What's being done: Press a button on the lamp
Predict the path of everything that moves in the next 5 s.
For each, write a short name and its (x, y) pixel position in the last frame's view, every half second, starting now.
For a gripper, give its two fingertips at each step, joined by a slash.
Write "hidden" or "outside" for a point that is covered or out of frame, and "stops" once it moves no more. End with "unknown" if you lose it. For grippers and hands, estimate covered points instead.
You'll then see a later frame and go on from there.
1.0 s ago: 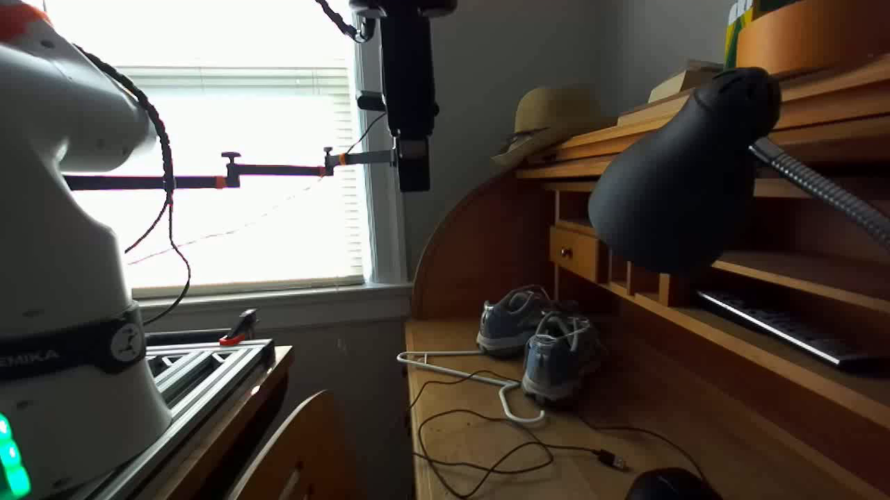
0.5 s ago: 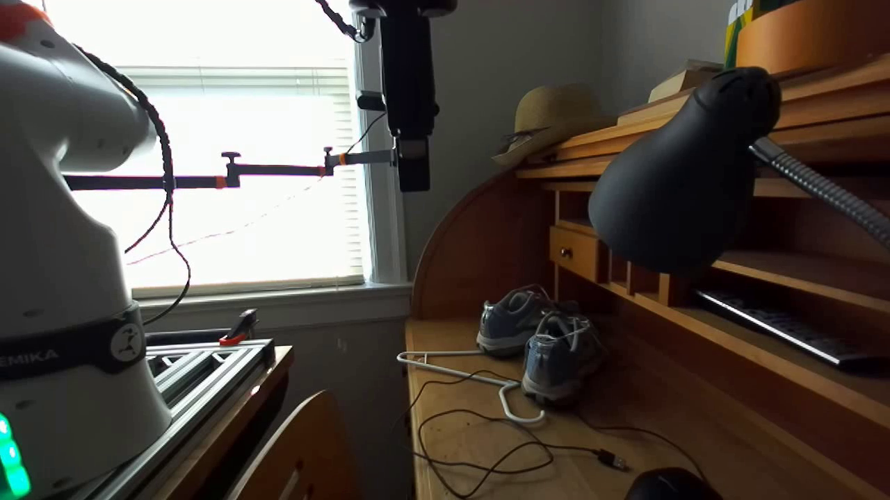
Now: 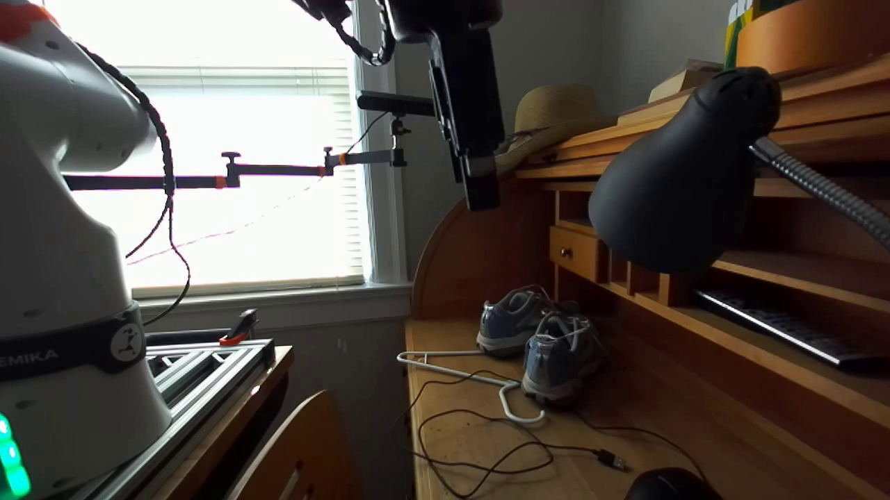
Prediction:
black two-finger robot gripper: (484, 208)/(476, 203) (561, 264)/(545, 252) (627, 294)/(601, 278) (675, 313)/(639, 293) (719, 351)/(676, 326) (749, 380)/(707, 354) (798, 471)/(752, 432) outside outside (835, 496)/(826, 490) outside

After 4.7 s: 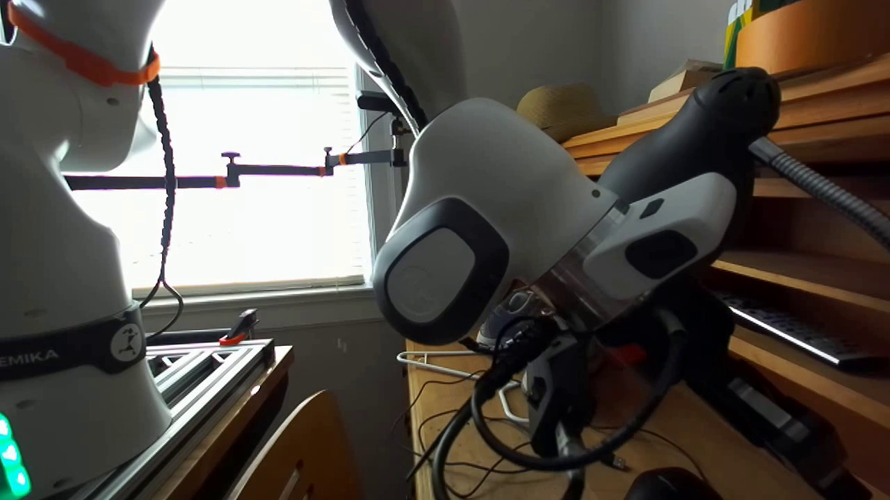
black two-finger robot gripper: (859, 499)/(850, 493) outside outside outside outside outside outside outside outside (524, 442)/(521, 435) (441, 331)/(441, 322)

